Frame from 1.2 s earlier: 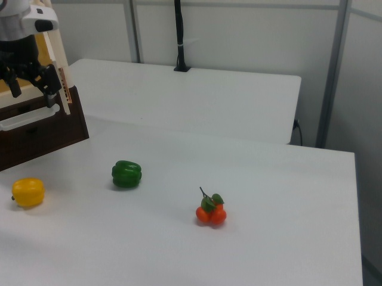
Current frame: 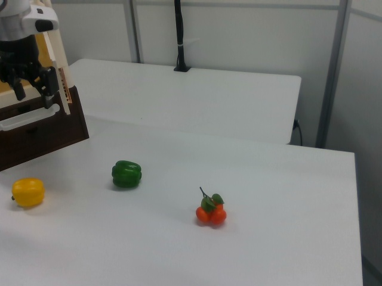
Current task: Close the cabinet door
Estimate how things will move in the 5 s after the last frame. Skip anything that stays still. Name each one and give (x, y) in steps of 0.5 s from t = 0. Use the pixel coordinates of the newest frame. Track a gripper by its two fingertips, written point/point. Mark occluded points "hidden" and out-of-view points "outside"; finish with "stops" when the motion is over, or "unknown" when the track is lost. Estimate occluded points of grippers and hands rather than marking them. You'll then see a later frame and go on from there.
cream cabinet door: (57, 69) (57, 69) (57, 69) (56, 69) (53, 70) (50, 71) (38, 71) (25, 70) (21, 67) (17, 65) (16, 64)
gripper: (50, 106)/(22, 99) (38, 101)/(36, 101) (53, 86)/(53, 86) (86, 73)/(85, 73) (91, 79)/(91, 79) (73, 83)/(73, 83) (53, 84)/(53, 84) (25, 83)/(25, 82) outside outside outside

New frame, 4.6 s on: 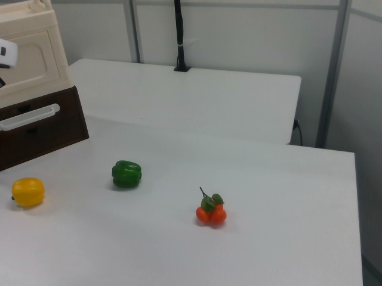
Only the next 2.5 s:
gripper: outside outside outside (17, 129)/(2, 122) (38, 137)/(14, 127) (50, 117)/(26, 104)

